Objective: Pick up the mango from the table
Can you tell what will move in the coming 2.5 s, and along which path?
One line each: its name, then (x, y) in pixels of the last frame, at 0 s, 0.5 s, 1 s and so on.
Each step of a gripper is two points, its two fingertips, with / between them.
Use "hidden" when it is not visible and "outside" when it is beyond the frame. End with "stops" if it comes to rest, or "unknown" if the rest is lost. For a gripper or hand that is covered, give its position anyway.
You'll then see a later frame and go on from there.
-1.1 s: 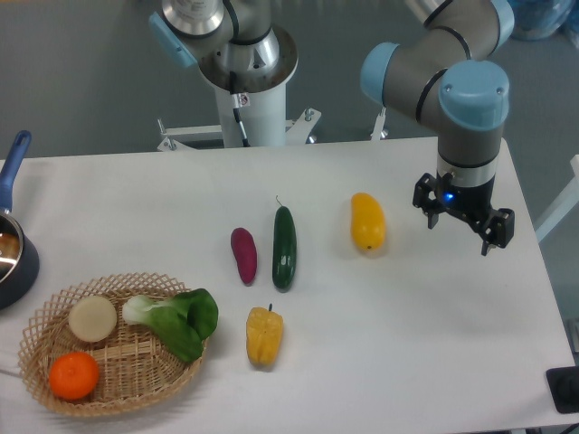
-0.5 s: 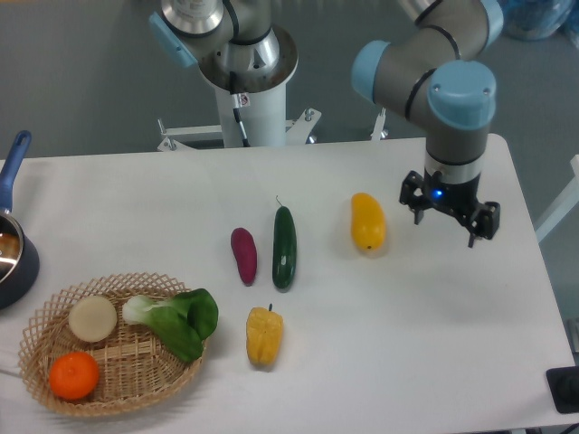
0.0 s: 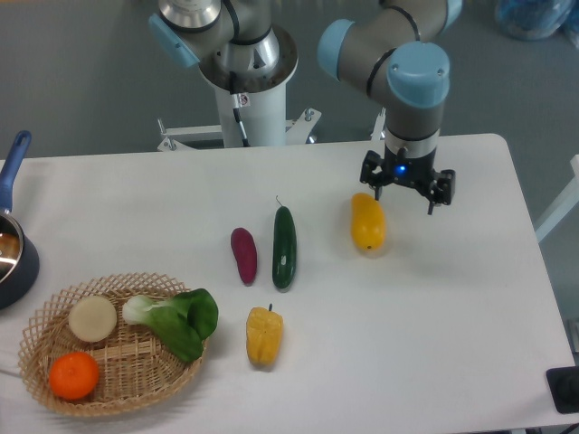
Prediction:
yellow mango: (367, 222) (367, 222) (368, 222) (370, 222) (372, 221) (385, 223)
gripper: (427, 208)/(378, 195) (419, 208)/(371, 202) (402, 223)/(357, 214) (395, 231)/(350, 222) (378, 238)/(362, 235) (399, 242)/(388, 240)

